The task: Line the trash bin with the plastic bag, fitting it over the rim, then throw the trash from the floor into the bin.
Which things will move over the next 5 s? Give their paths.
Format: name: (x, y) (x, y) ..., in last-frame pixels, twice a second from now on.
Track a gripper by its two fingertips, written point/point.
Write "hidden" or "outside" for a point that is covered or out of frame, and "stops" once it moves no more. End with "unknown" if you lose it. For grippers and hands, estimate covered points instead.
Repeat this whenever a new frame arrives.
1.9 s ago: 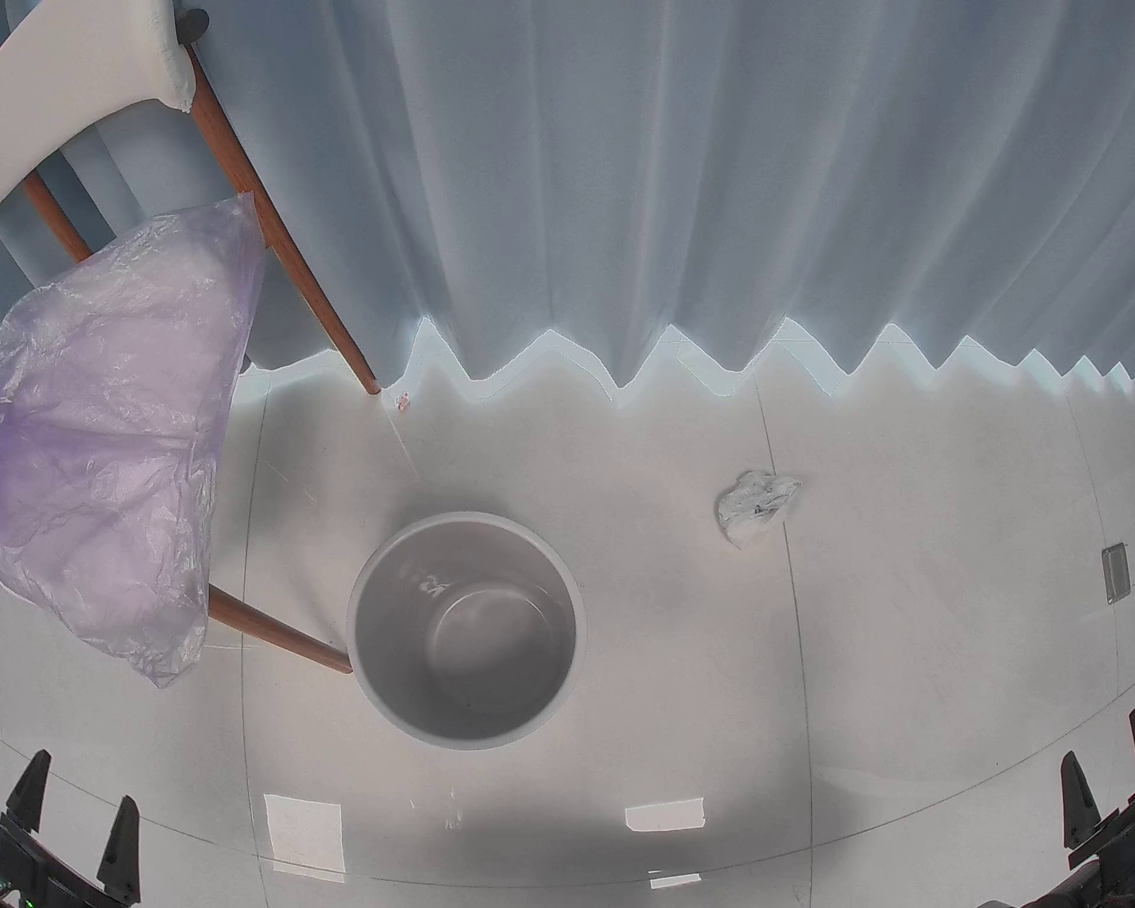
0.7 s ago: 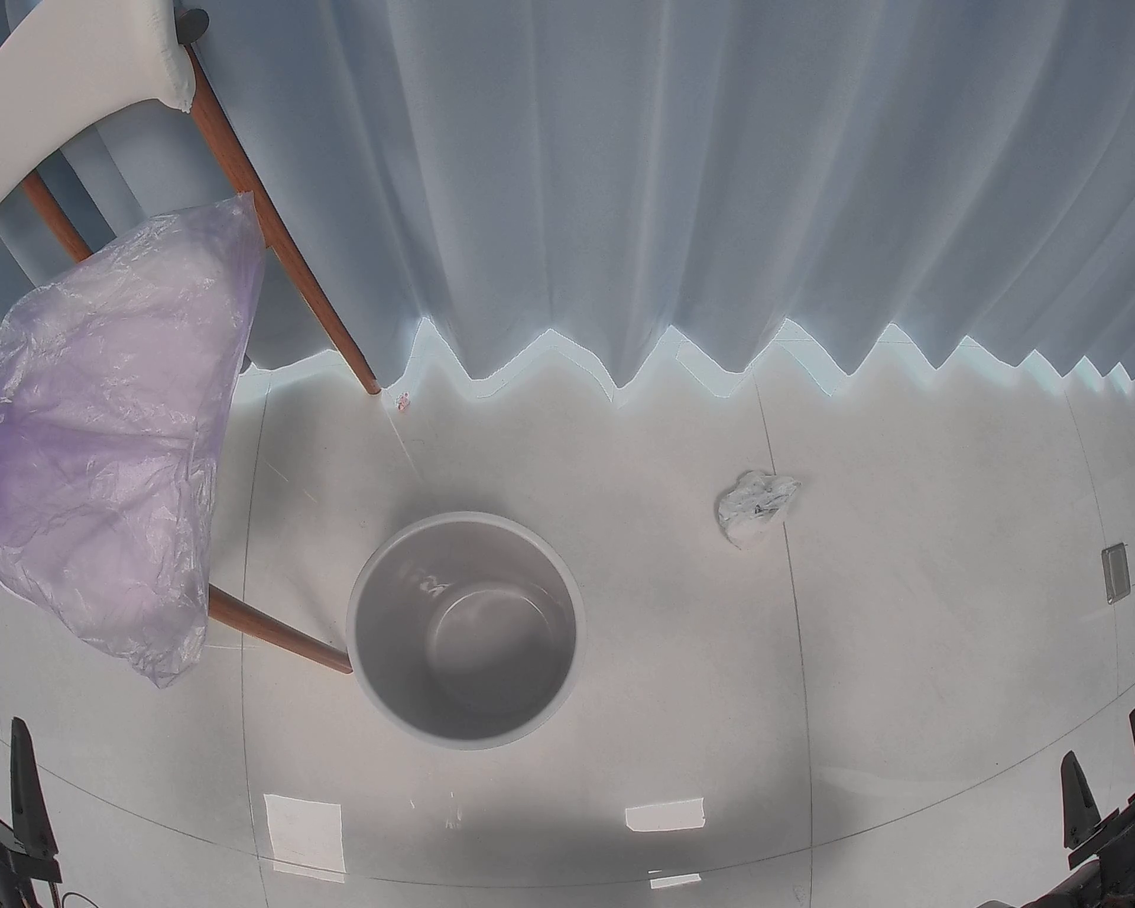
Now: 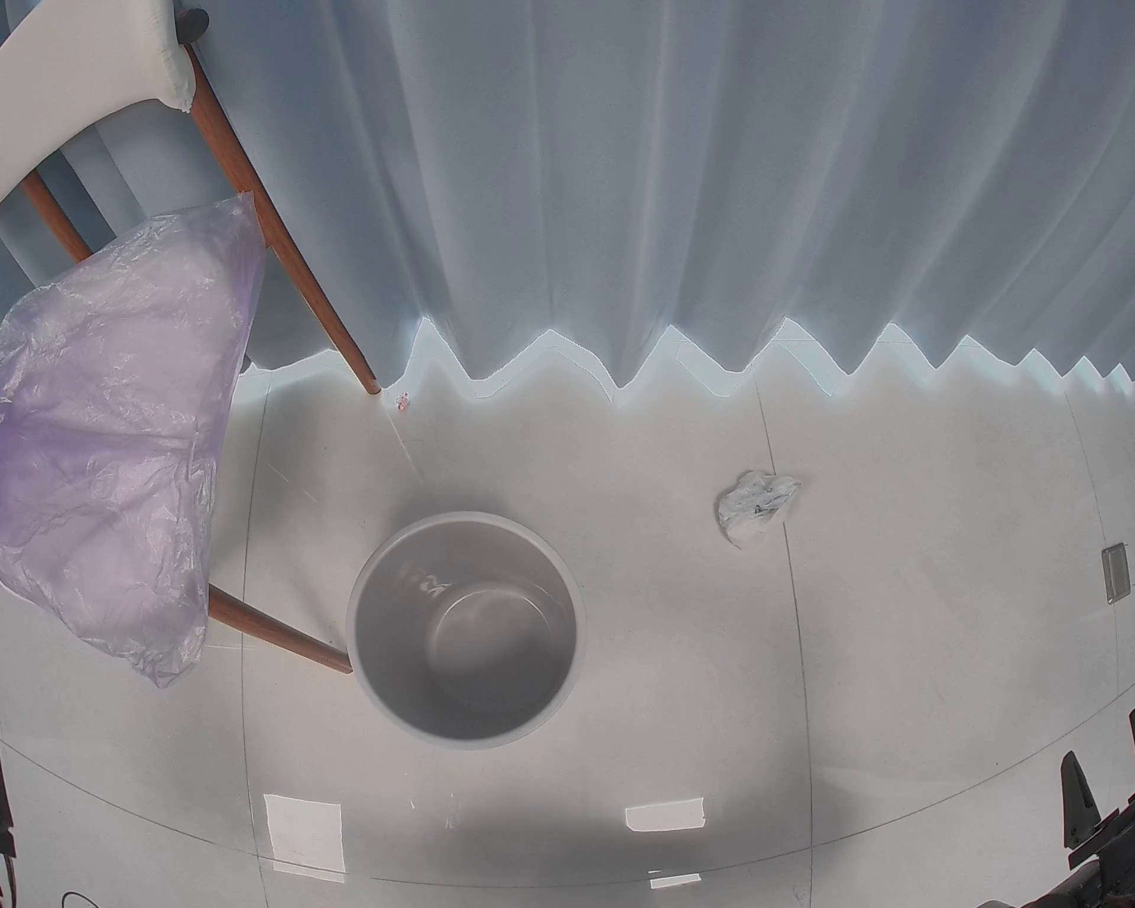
robot's left gripper: outside outside/(24, 668) outside/(53, 645) outside/(85, 587) (69, 491)/(165, 626) (111, 570)/(196, 716) (37, 532)/(126, 654) (21, 466)/(111, 600) (31, 408)/(134, 534) (98, 382)/(211, 479) (181, 406)/(295, 489)

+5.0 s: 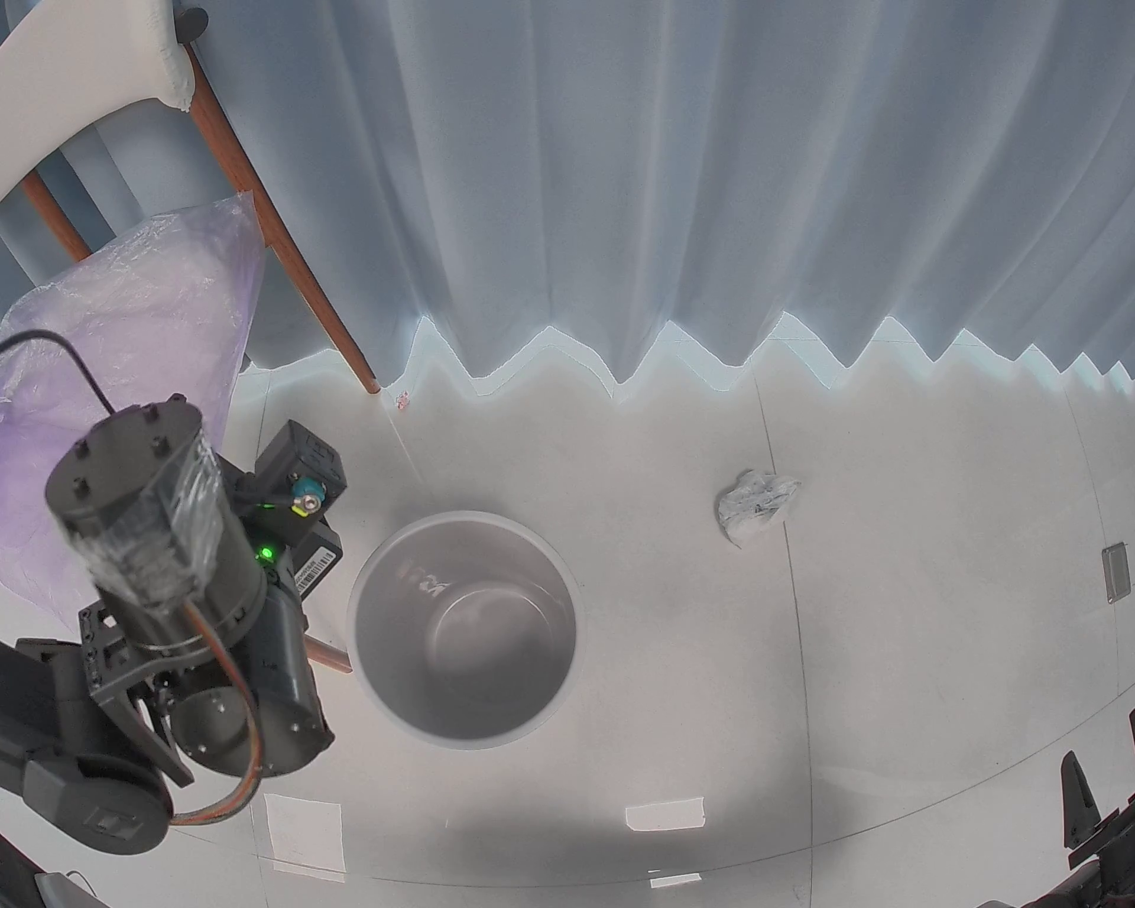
purple plastic bag: (117, 434) (117, 434) (117, 434) (117, 434) (121, 433) (141, 421) (185, 401) (207, 395) (212, 397) (218, 400) (233, 407)
robot's left gripper: (181, 406)/(295, 489) (161, 395)/(261, 465) (150, 379)/(242, 444) (139, 391)/(226, 454) (178, 424)/(182, 427) (231, 409)/(236, 411) (307, 384)/(312, 387) (373, 406)/(379, 408) (355, 482)/(360, 484) (324, 392)/(328, 393) (272, 351)/(274, 352)

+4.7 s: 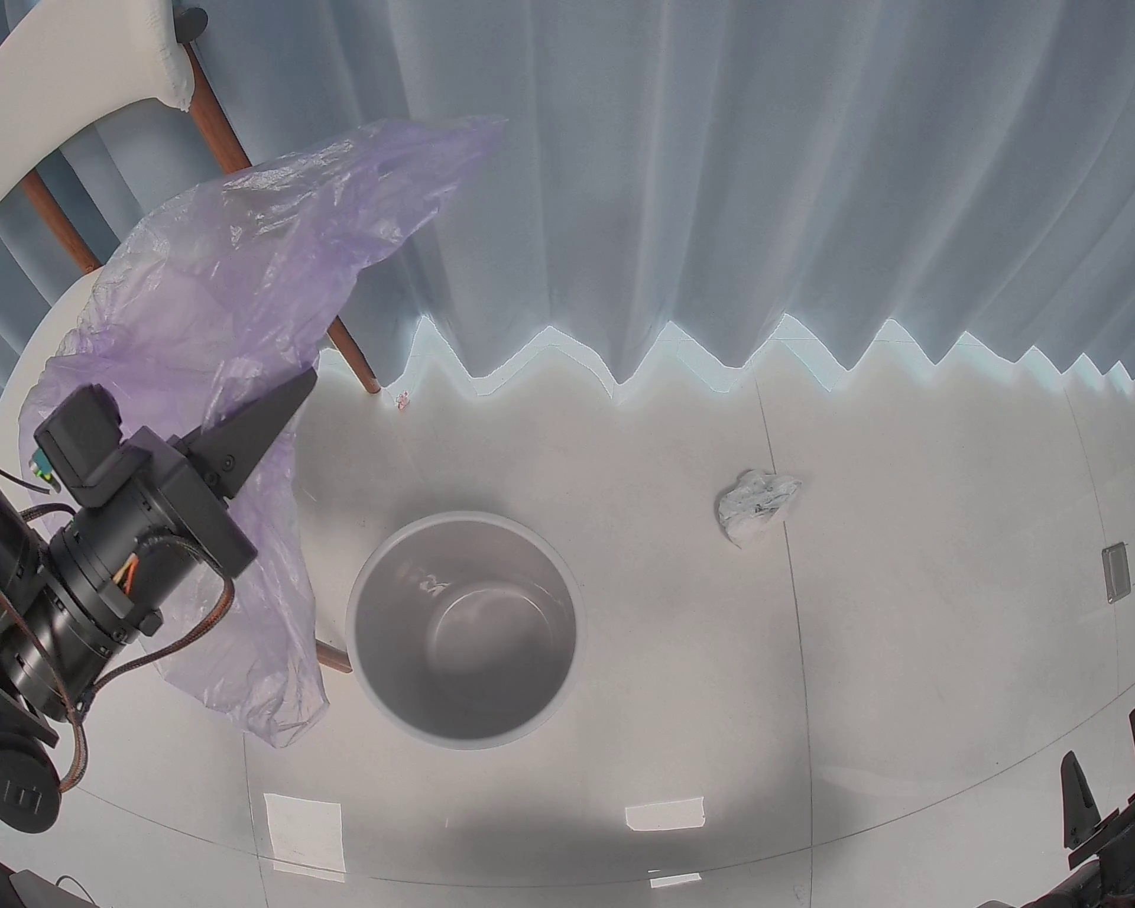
purple plastic bag: (220, 401) (242, 412) (267, 425) (307, 445) (363, 466) (468, 488) (544, 523) (501, 563) (479, 554) (465, 569) (413, 544)
robot's left gripper: (300, 371)/(304, 372) (289, 362)/(291, 363) (368, 404)/(370, 404) (412, 432)/(414, 433) (455, 459)/(458, 461) (534, 546)/(538, 550) (520, 593)/(524, 598) (378, 499)/(382, 500) (360, 478)/(364, 479) (357, 513)/(362, 516) (288, 495)/(293, 497)

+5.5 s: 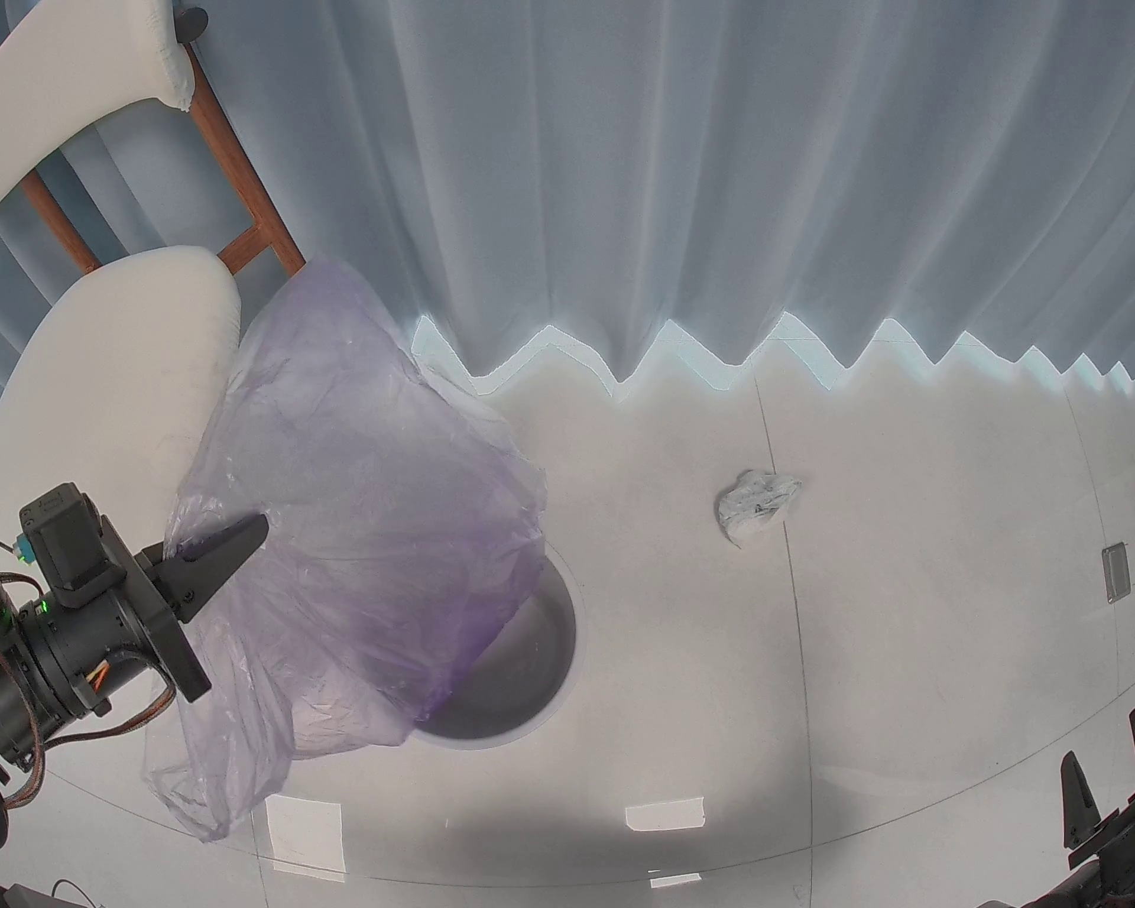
purple plastic bag: (346, 541) (361, 567) (376, 593) (393, 614) (410, 635) (419, 645) (415, 639) (418, 636) (426, 638) (428, 641) (434, 644)
robot's left gripper: (257, 521)/(261, 524) (320, 568)/(324, 571) (338, 547)/(342, 549) (364, 542)/(368, 543) (382, 570)/(386, 572) (395, 584)/(399, 586) (381, 558)/(385, 560) (393, 561)/(397, 562) (406, 576)/(411, 579) (414, 580)/(418, 583) (422, 584)/(426, 587)
robot's right gripper: (1071, 757)/(1131, 719) (1071, 757)/(1131, 719) (1071, 757)/(1131, 719) (1070, 758)/(1131, 719) (1069, 758)/(1131, 718) (1111, 721)/outside (1075, 700)/(1096, 675) (954, 686)/(988, 663) (845, 593)/(898, 601) (766, 600)/(833, 611) (706, 597)/(776, 607)

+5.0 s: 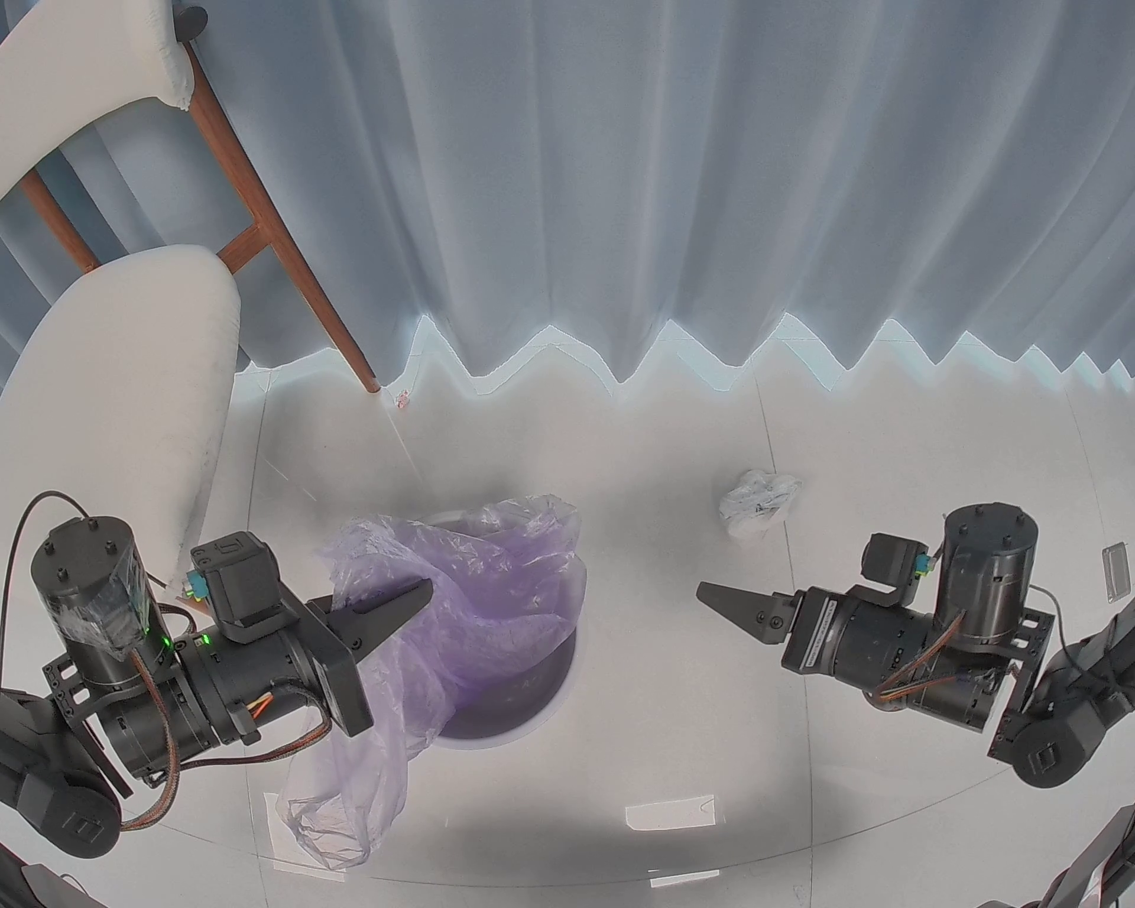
purple plastic bag: (434, 644) (438, 644) (440, 642) (442, 644) (440, 638) (445, 642) (463, 671) (498, 692) (529, 689) (541, 704) (541, 703)
gray round trash bin: (465, 630) (465, 630) (465, 630) (465, 630) (465, 630) (468, 631) (488, 650) (531, 669) (569, 663) (578, 672) (578, 674)
robot's left gripper: (422, 584)/(426, 587) (424, 579)/(428, 582) (429, 570)/(433, 573) (431, 567)/(435, 570) (425, 554)/(430, 557) (423, 550)/(427, 552) (443, 577)/(447, 579) (456, 605)/(460, 607) (508, 618)/(512, 620) (527, 643)/(531, 645) (524, 642)/(529, 643)
robot's right gripper: (706, 597)/(776, 607) (677, 623)/(745, 640) (674, 623)/(739, 651) (641, 653)/(712, 677) (562, 692)/(648, 697) (526, 679)/(614, 678) (572, 674)/(585, 674) (640, 663)/(652, 664) (670, 662)/(683, 663) (674, 673)/(693, 673) (657, 678)/(733, 681)

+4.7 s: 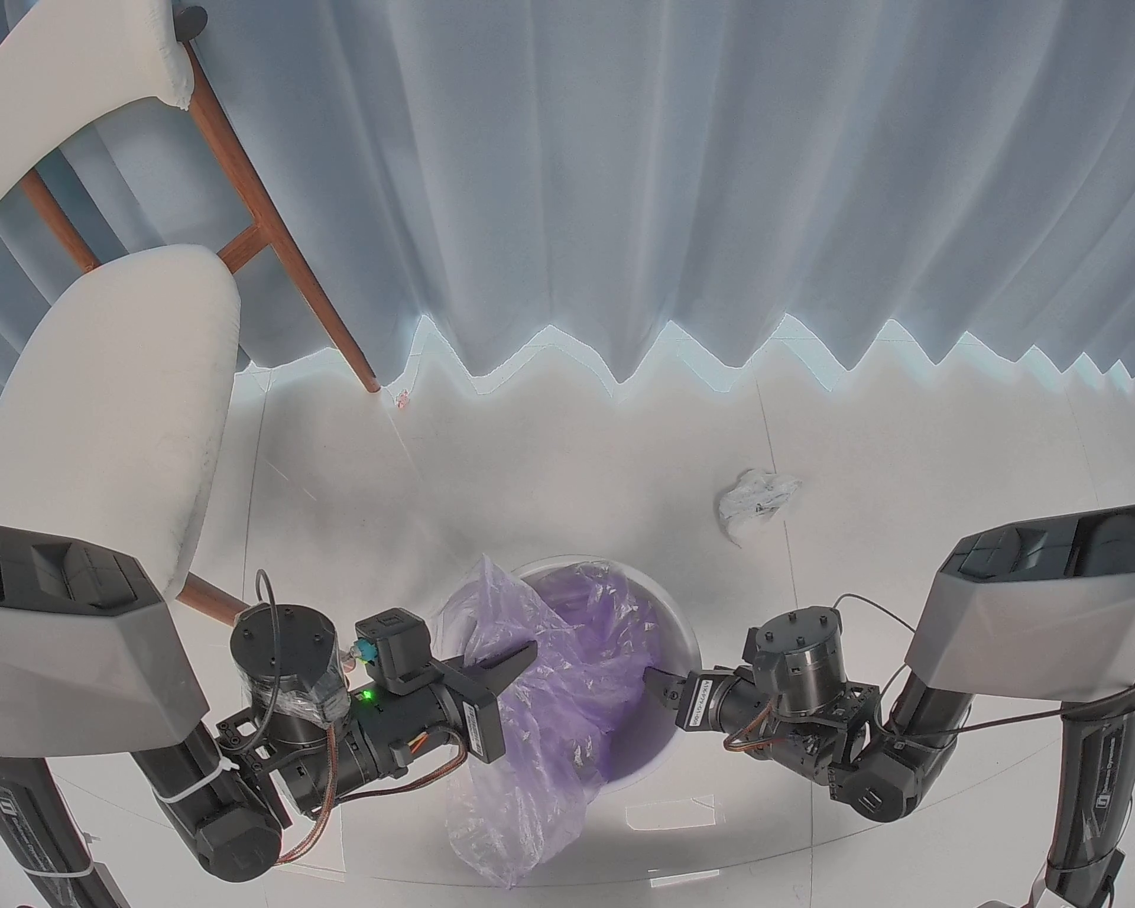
purple plastic bag: (541, 704) (541, 703) (541, 702) (535, 701) (532, 698) (529, 692) (519, 694) (507, 701) (504, 703) (531, 707) (553, 718)
robot's left gripper: (527, 644)/(532, 646) (523, 641)/(528, 643) (520, 641)/(525, 643) (524, 629)/(528, 632) (555, 594)/(559, 598) (563, 603)/(567, 608) (554, 598)/(557, 604) (513, 664)/(515, 671) (463, 709)/(463, 714) (510, 763)/(509, 767) (598, 837)/(596, 841)
robot's right gripper: (651, 674)/(718, 676) (657, 655)/(730, 664) (677, 644)/(747, 647) (735, 557)/(780, 572) (793, 583)/(825, 601) (806, 567)/(827, 588) (787, 578)/(816, 598) (790, 572)/(820, 593) (769, 611)/(810, 621) (721, 720)/(779, 695) (677, 775)/(740, 724)

